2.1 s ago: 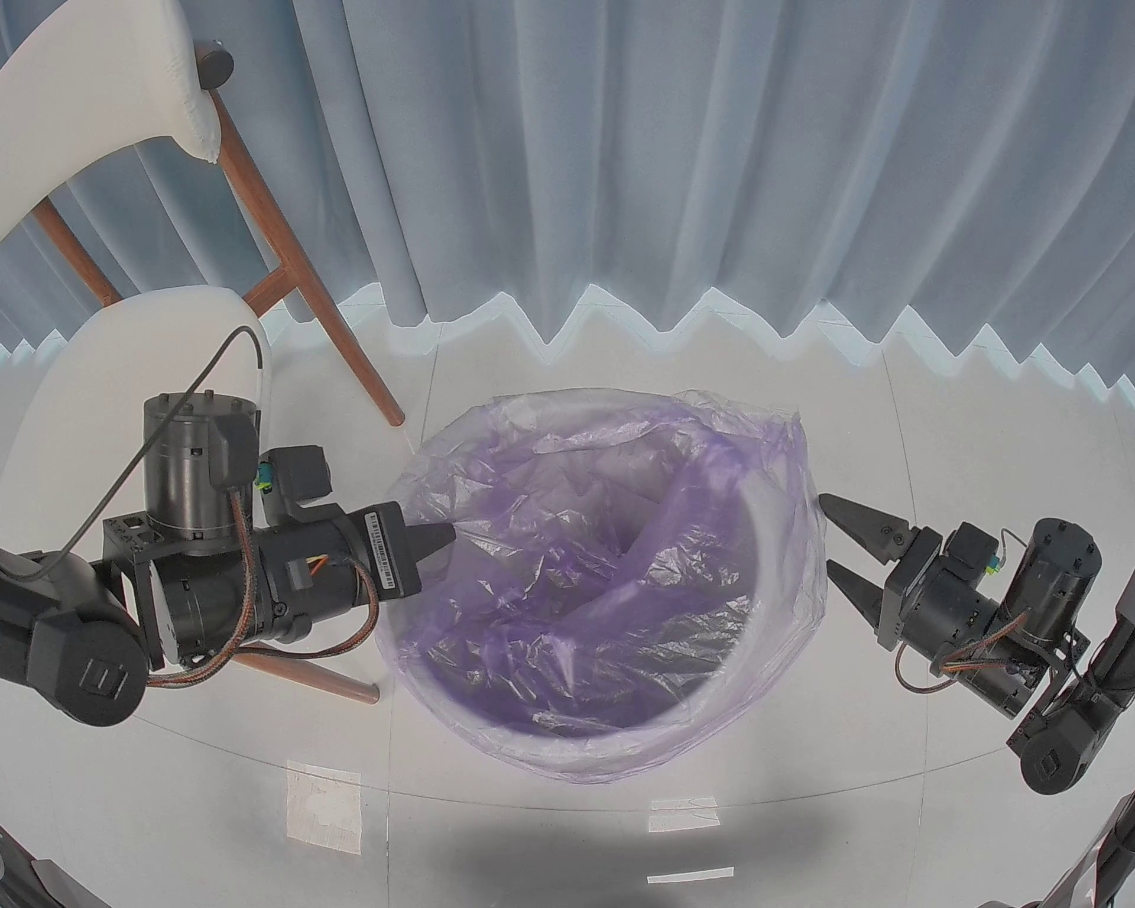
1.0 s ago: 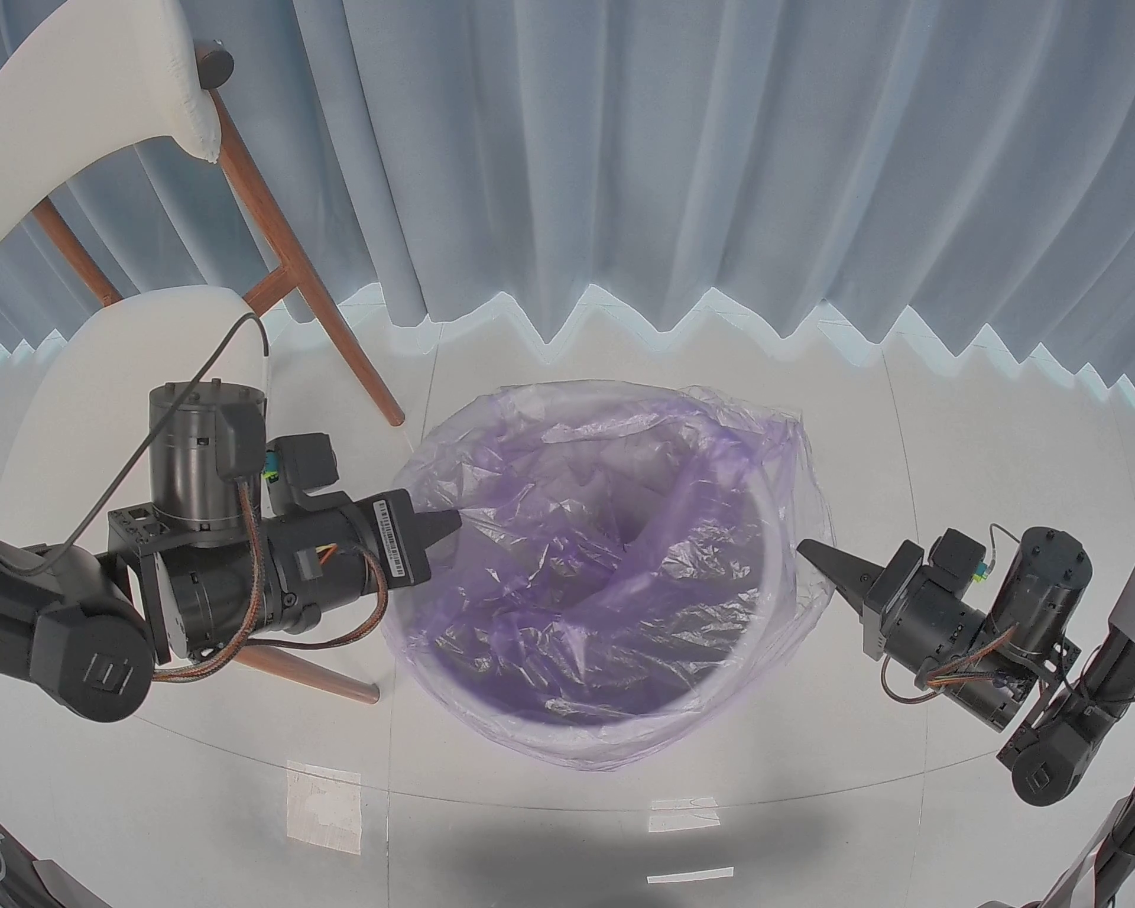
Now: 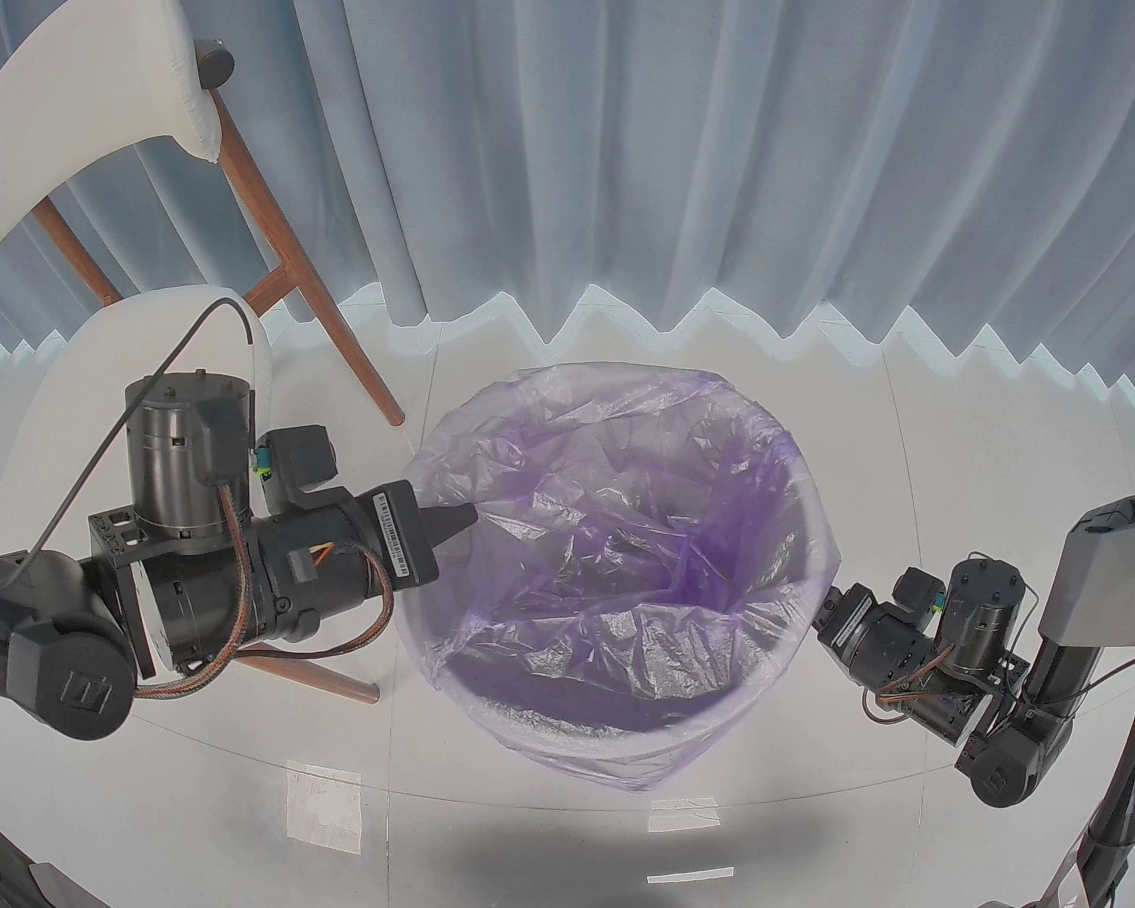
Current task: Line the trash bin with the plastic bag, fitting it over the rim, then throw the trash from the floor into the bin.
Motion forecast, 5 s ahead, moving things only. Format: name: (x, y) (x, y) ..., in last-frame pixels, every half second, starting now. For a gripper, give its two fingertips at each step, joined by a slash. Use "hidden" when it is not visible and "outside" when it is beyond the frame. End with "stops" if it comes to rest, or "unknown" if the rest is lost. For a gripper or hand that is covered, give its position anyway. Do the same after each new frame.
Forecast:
white trash bin: (612, 573) (591, 583) (578, 566) (585, 553) (598, 569) (608, 581) (607, 584) (608, 585) (625, 589) (645, 595) (661, 582)
purple plastic bag: (615, 571) (591, 580) (578, 560) (590, 544) (598, 562) (608, 575) (605, 578) (606, 580) (621, 584) (640, 590) (659, 575)
robot's left gripper: (460, 518)/(472, 513) (448, 519)/(461, 519) (458, 485)/(472, 486) (475, 488)/(490, 490) (492, 486)/(508, 489) (488, 490)/(503, 493) (491, 495)/(506, 498) (495, 496)/(509, 499) (508, 500)/(524, 503) (463, 445)/(582, 476) (359, 485)/(468, 497)
robot's right gripper: (774, 580)/(804, 615) (823, 554)/(866, 586) (746, 563)/(807, 576) (702, 534)/(768, 549) (747, 545)/(812, 563) (830, 507)/(887, 535) (746, 589)/(811, 592) (693, 581)/(761, 584) (734, 583)/(744, 584) (753, 585)/(764, 586) (783, 561)/(792, 565)

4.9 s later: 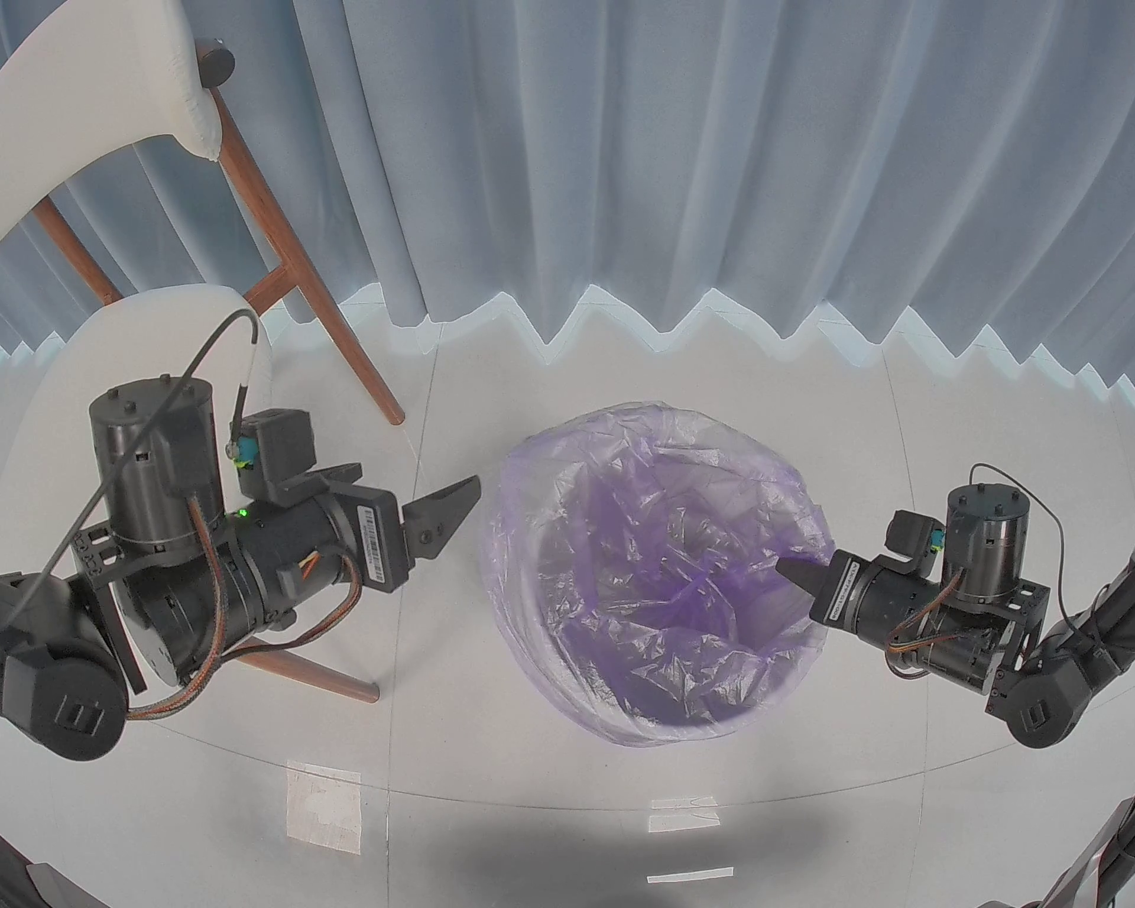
white trash bin: (660, 582) (667, 585) (673, 593) (671, 570) (673, 548) (673, 542) (662, 531) (655, 538) (649, 548) (649, 551) (653, 530)
purple plastic bag: (658, 575) (663, 576) (666, 584) (668, 560) (673, 539) (672, 532) (662, 521) (655, 527) (651, 536) (649, 540) (655, 525)
robot's left gripper: (362, 471)/(474, 487) (414, 541)/(499, 500) (446, 542)/(474, 528) (449, 553)/(454, 551) (444, 560)/(448, 558) (415, 597)/(419, 596) (418, 658)/(421, 656) (456, 626)/(460, 624) (440, 627)/(462, 615) (461, 626)/(541, 579) (505, 601)/(535, 583)
robot's right gripper: (782, 567)/(791, 571) (794, 572)/(801, 576) (803, 570)/(810, 574) (810, 545)/(815, 551) (826, 523)/(830, 530) (826, 518)/(830, 526) (805, 515)/(809, 525) (796, 531)/(800, 541) stops

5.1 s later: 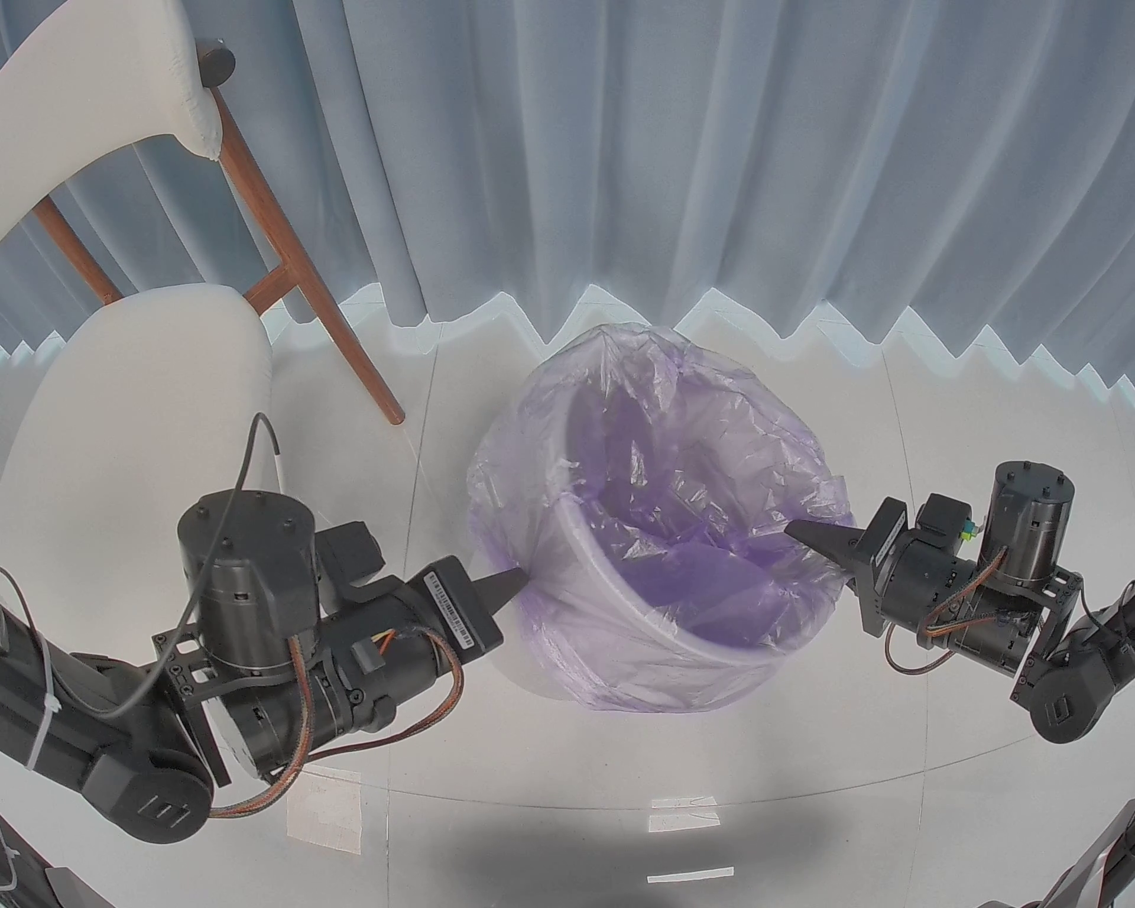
white trash bin: (654, 525) (654, 505) (657, 489) (658, 493) (681, 553) (686, 598) (685, 613) (680, 593) (676, 577) (674, 564) (677, 555)
purple plastic bag: (656, 521) (658, 505) (659, 488) (657, 491) (680, 550) (694, 585) (699, 594) (694, 576) (692, 562) (692, 552) (688, 544)
robot's left gripper: (515, 586)/(524, 580) (509, 602)/(514, 600) (484, 594)/(489, 592) (414, 606)/(470, 577) (366, 622)/(448, 590) (442, 662)/(544, 655) (509, 722)/(615, 731) (559, 695)/(647, 644) (581, 695)/(658, 625) (604, 654)/(613, 645) (598, 635)/(607, 626)
robot's right gripper: (790, 533)/(793, 543) (797, 516)/(800, 527) (806, 510)/(808, 522) (805, 521)/(808, 532) (805, 544)/(812, 550) (792, 554)/(803, 552) (788, 543)/(800, 541) (788, 519)/(800, 519) (777, 524)/(789, 524) (773, 529)/(785, 528) (737, 568)/(822, 557)

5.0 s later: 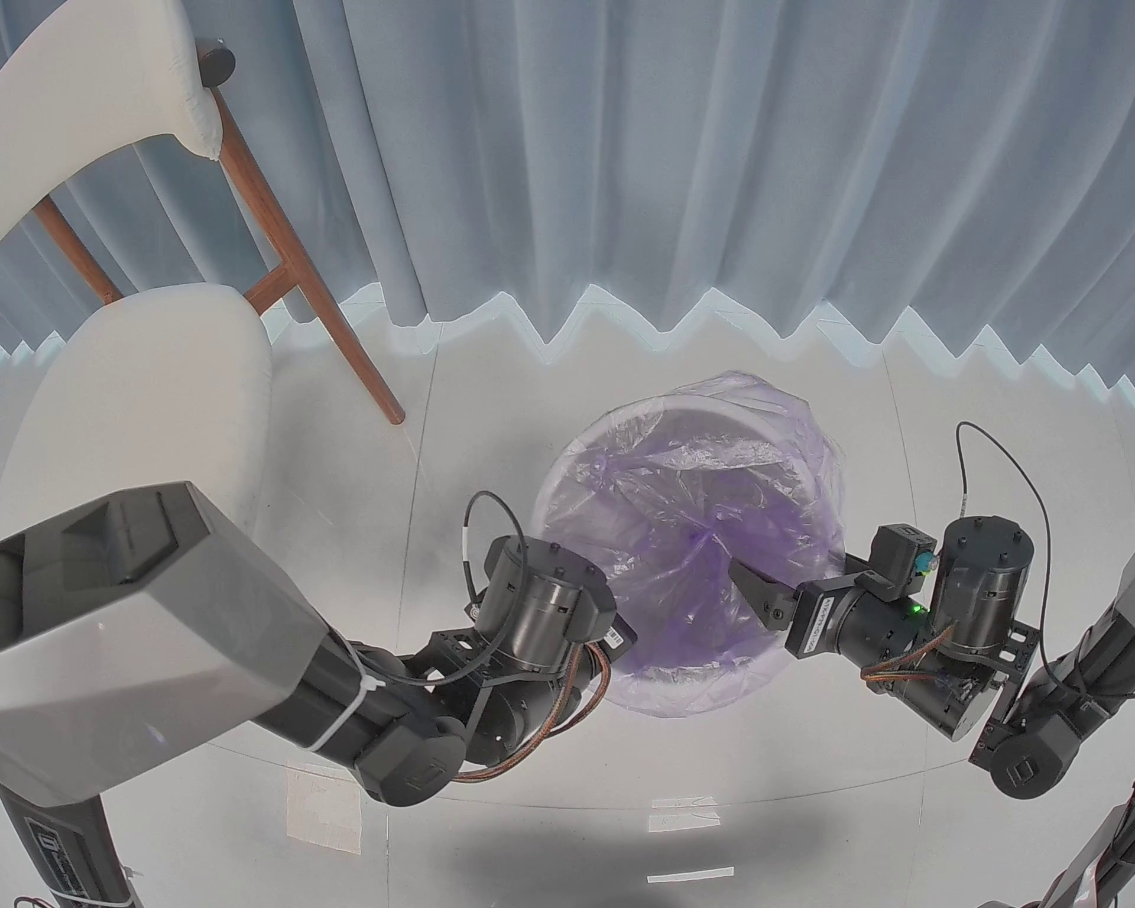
white trash bin: (677, 555) (612, 536) (615, 541) (612, 715) (578, 676) (619, 610) (628, 582) (611, 583) (606, 582) stops
purple plastic bag: (688, 544) (644, 536) (642, 539) (633, 729) (580, 683) (622, 617) (635, 588) (620, 590) stops
robot's left gripper: (598, 635)/(607, 626) (521, 612)/(531, 605) (506, 601)/(518, 595) (511, 628)/(521, 634) (497, 566)/(507, 572) (526, 512)/(537, 513) (535, 533)/(545, 533) (512, 534)/(522, 534) (463, 561)/(542, 562) (422, 491)/(515, 489) (352, 420)/(456, 411)
robot's right gripper: (737, 568)/(822, 557) (780, 530)/(839, 528) (881, 507)/(905, 536) (946, 501)/(948, 536) (924, 612)/(919, 640) (922, 605)/(917, 630) (922, 614)/(919, 635) (920, 620)/(918, 642) (918, 624)/(917, 646) (891, 581)/(921, 618) (802, 557)/(859, 561)

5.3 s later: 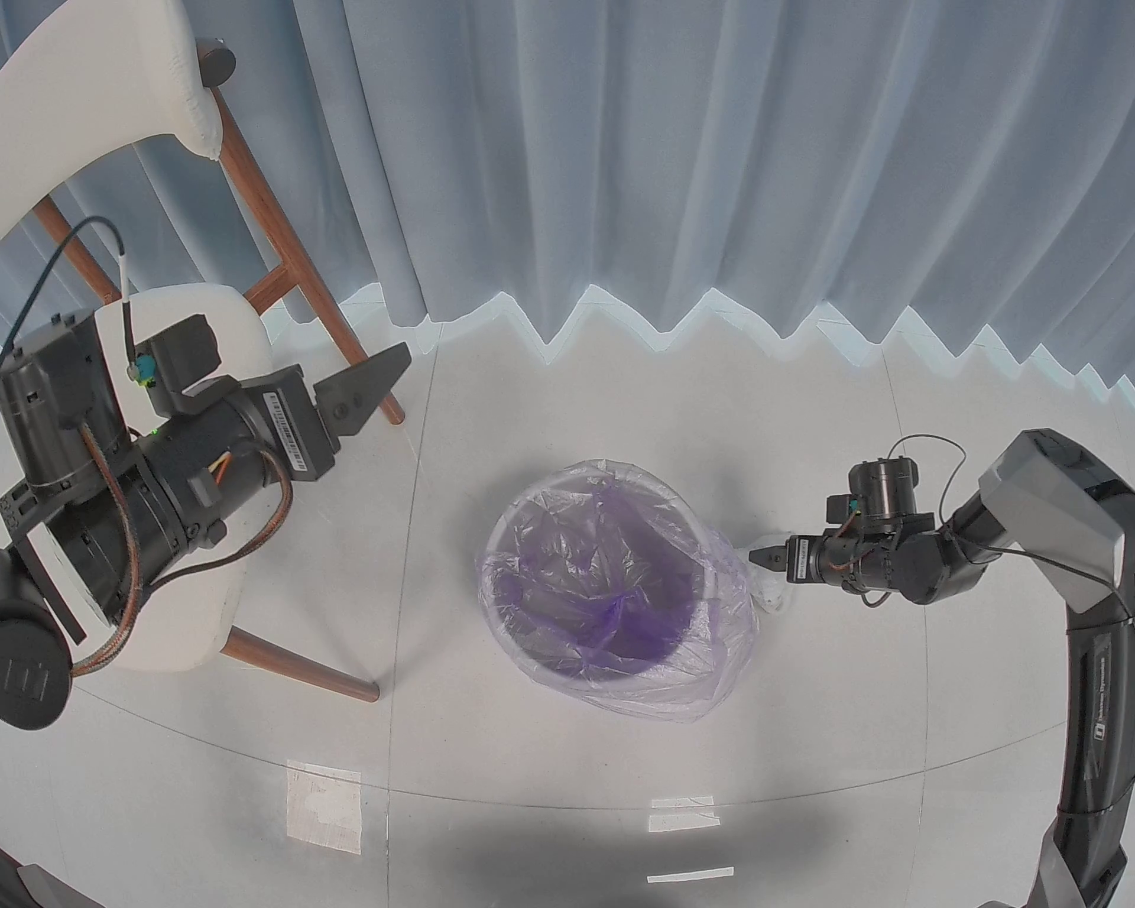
crumpled white paper: (771, 569) (766, 562) (777, 548) (797, 523) (796, 506) (755, 517) (699, 545) (643, 574) (620, 586) stops
robot's left gripper: (299, 370)/(401, 353) (260, 335)/(361, 320) (265, 344)/(366, 331) (267, 350)/(368, 340) (256, 346)/(356, 334) (228, 337)/(324, 320) (211, 337)/(305, 317) (202, 340)/(294, 320) (134, 377)/(218, 355) (52, 534)/(122, 532) (54, 712)/(129, 743)
robot's right gripper: (754, 558)/(814, 558) (738, 589)/(797, 587) (763, 556)/(799, 556) (797, 529)/(809, 530) (804, 514)/(816, 514) (730, 566)/(744, 556) (653, 538)/(668, 528) (615, 571)/(682, 525) (763, 461)/(827, 432) (974, 516)/(1022, 473) (1053, 718)/(1111, 672)

